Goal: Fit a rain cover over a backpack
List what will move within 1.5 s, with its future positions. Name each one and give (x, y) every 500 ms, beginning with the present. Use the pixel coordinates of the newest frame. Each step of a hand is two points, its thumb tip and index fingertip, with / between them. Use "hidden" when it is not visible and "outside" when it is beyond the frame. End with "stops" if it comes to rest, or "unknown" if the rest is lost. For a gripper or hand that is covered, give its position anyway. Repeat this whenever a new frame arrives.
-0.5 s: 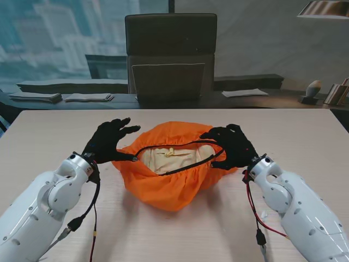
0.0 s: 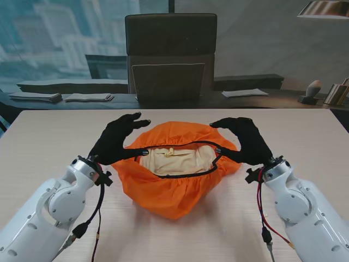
left hand: (147, 152)/(150, 121) (153, 157)/(155, 129) (151, 161)/(152, 136) (151, 162)/(153, 138)
right hand: (216, 150)/(210, 124) (204, 155)/(200, 134) (201, 157)/(198, 137) (201, 157)/(197, 136)

